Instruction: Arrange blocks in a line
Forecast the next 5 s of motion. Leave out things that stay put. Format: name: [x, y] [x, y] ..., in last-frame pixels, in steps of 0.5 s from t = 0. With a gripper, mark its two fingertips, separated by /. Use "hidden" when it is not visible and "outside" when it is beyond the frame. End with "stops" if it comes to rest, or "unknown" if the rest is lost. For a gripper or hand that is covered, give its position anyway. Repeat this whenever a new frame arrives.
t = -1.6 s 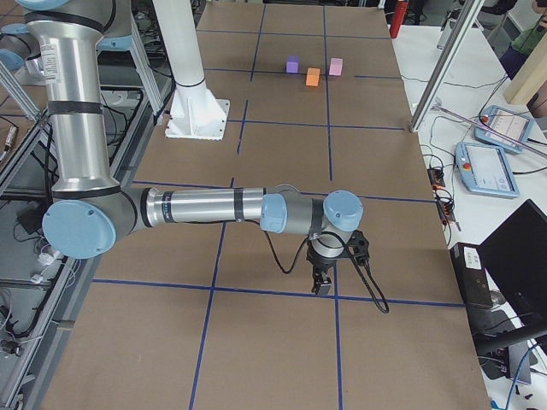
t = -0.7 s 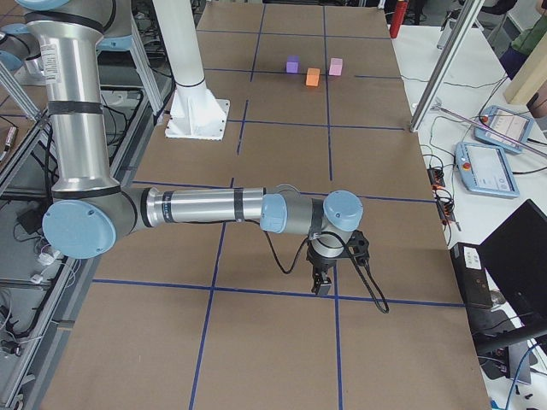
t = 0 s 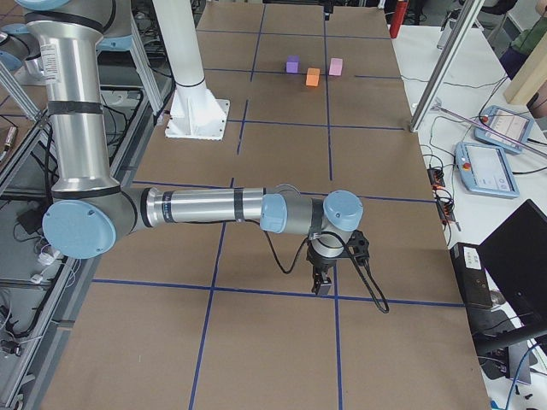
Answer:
orange block: [313, 77] [313, 77] [313, 77] [313, 77] [313, 77] [313, 77] [313, 77] [319, 70] [328, 41] [323, 39] [320, 47]
left gripper: [327, 20]/[327, 16] [323, 39]/[323, 34] [319, 58]/[319, 53] [316, 69]/[316, 63] [315, 78]/[315, 71] [315, 80]/[315, 73] [315, 81]/[315, 75] [321, 73]/[320, 67] [330, 45]/[329, 39] [325, 41]/[325, 36] [322, 50]/[322, 44]

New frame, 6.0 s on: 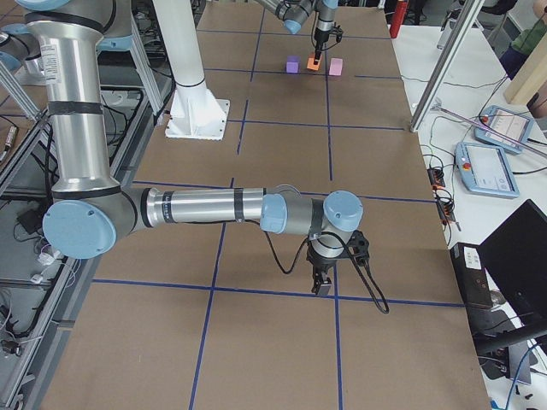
left gripper: [316, 65]/[316, 59] [316, 66]/[316, 60] [316, 67]/[316, 61] [315, 68]/[315, 61] [315, 68]/[315, 61] [319, 61]/[319, 54] [324, 49]/[324, 43] [327, 40]/[327, 35] outside outside outside

